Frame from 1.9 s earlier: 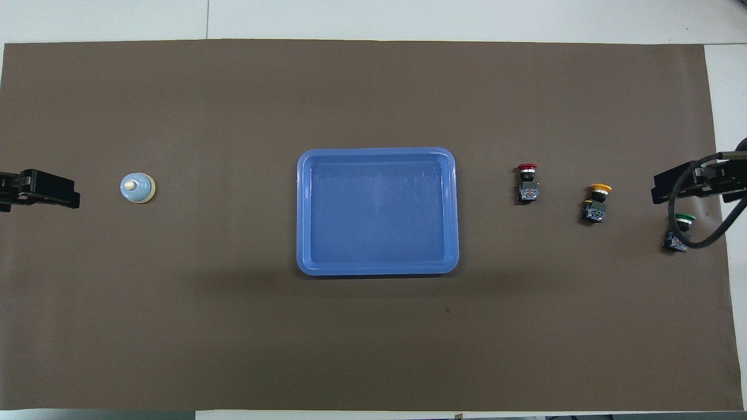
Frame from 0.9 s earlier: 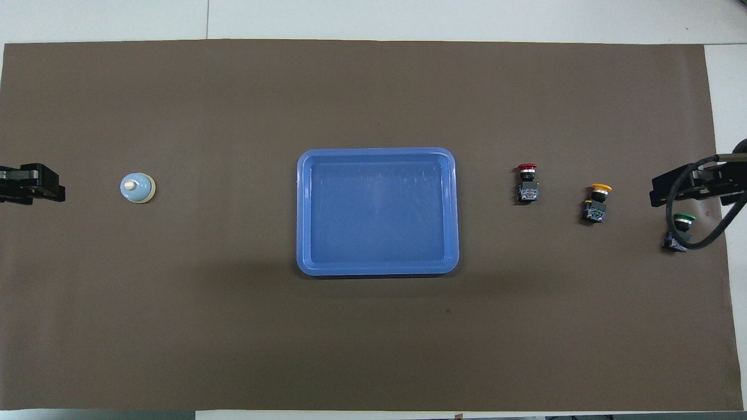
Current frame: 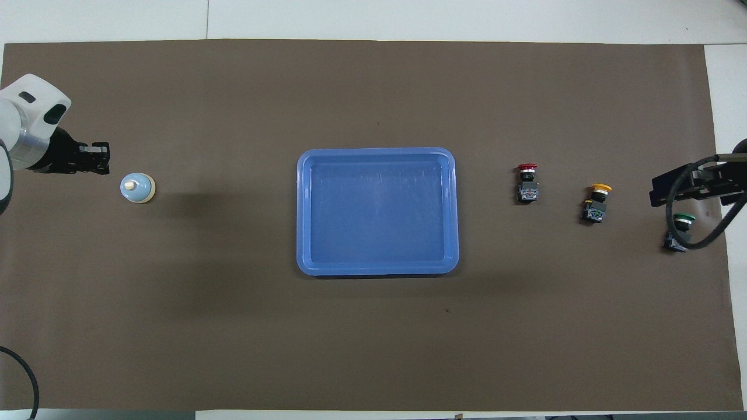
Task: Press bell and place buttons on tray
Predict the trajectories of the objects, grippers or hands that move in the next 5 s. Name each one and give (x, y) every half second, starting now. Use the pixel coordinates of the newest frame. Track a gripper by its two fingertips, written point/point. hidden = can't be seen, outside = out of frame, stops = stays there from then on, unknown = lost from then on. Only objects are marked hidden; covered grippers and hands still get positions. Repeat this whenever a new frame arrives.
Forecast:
robot's left gripper: (98, 165)/(98, 165) (119, 170)/(119, 170) (121, 176)/(120, 176) (125, 178)/(124, 178) (119, 177)/(119, 177) (83, 177)/(82, 178) (70, 224)/(47, 227) (82, 214)/(18, 222) (93, 216)/(31, 222) stops
robot's right gripper: (723, 197)/(657, 198) (723, 197)/(657, 198) (723, 197)/(657, 198) (723, 197)/(657, 198) (723, 197)/(657, 198) (721, 197)/(655, 199) (636, 199)/(579, 199) (571, 175)/(527, 175) (547, 176)/(508, 177) (539, 180)/(508, 183) (534, 181)/(515, 183)

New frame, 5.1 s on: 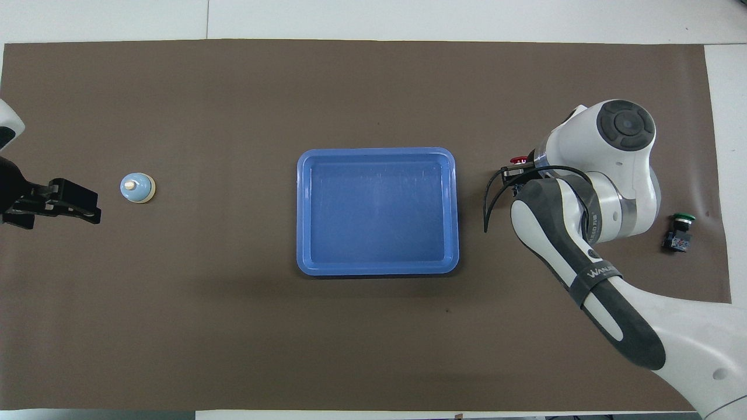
red push button: (522, 177) hidden hidden (425, 202) (425, 202) (425, 202) (425, 202) (425, 202) (425, 202) (425, 202) hidden
yellow push button: hidden hidden (596, 204) (596, 204) (596, 204) (596, 204) (596, 204) (596, 204) (592, 197) (530, 184) hidden
robot's right gripper: (529, 177)/(510, 179) (447, 193)/(426, 194) (436, 197)/(417, 198) (438, 201)/(415, 201) (492, 180)/(448, 174) (623, 174)/(576, 166) (629, 200)/(587, 190) (609, 208)/(579, 200) (597, 207)/(579, 202) (538, 181)/(518, 179) (427, 197)/(407, 198)

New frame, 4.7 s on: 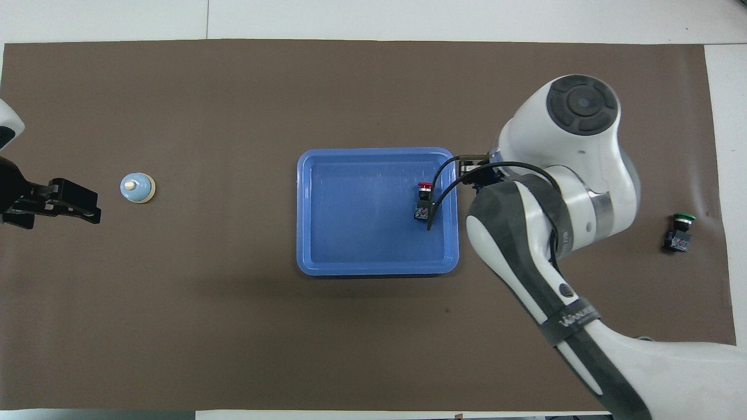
yellow push button: (489, 178) hidden hidden hidden (385, 213) stops
green push button: (679, 232) (679, 232) (679, 232) (679, 232) (679, 232) (679, 232) (679, 232) (679, 232) (677, 229) (628, 205) (527, 176)
robot's right gripper: (493, 184)/(473, 183) (397, 212)/(378, 214) (394, 216)/(377, 218) (417, 209)/(376, 209) (548, 166)/(501, 161) (668, 183)/(621, 174) (711, 223)/(667, 214) (705, 243)/(663, 233) (687, 239)/(668, 235) (666, 212)/(647, 210) (542, 186)/(521, 184)

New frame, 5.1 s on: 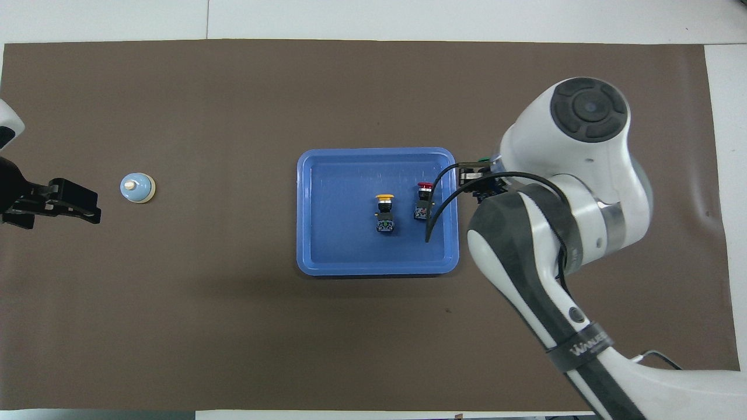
green push button: (484, 180) hidden hidden hidden hidden (340, 224) stops
robot's right gripper: (506, 189)/(485, 188) (383, 218)/(364, 219) (364, 226)/(346, 230) (354, 223)/(337, 225) (369, 224)/(333, 228) (478, 177)/(429, 172) (610, 163)/(554, 161) (711, 186)/(648, 187) (723, 200)/(656, 200) (717, 198)/(652, 197) (727, 197)/(660, 196)

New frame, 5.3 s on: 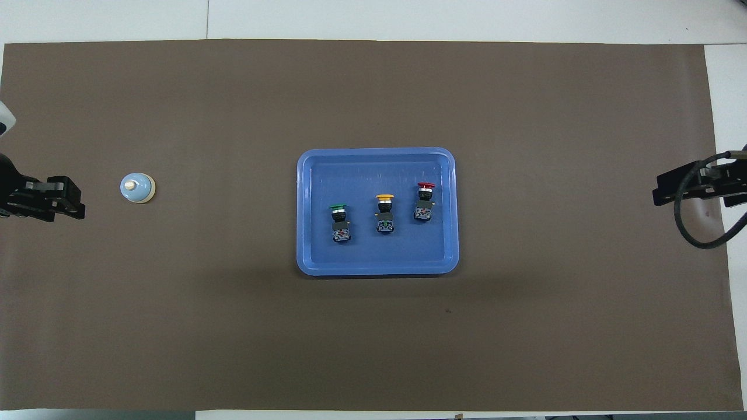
robot's left gripper: (79, 211)/(46, 214) (43, 211)/(42, 211) (63, 186)/(63, 186) (95, 175)/(95, 175) (117, 181)/(117, 181) (125, 180)/(124, 180) (116, 181)/(116, 181) (61, 180)/(60, 180) (71, 212)/(32, 216) (99, 204)/(38, 206) (98, 201)/(37, 203)

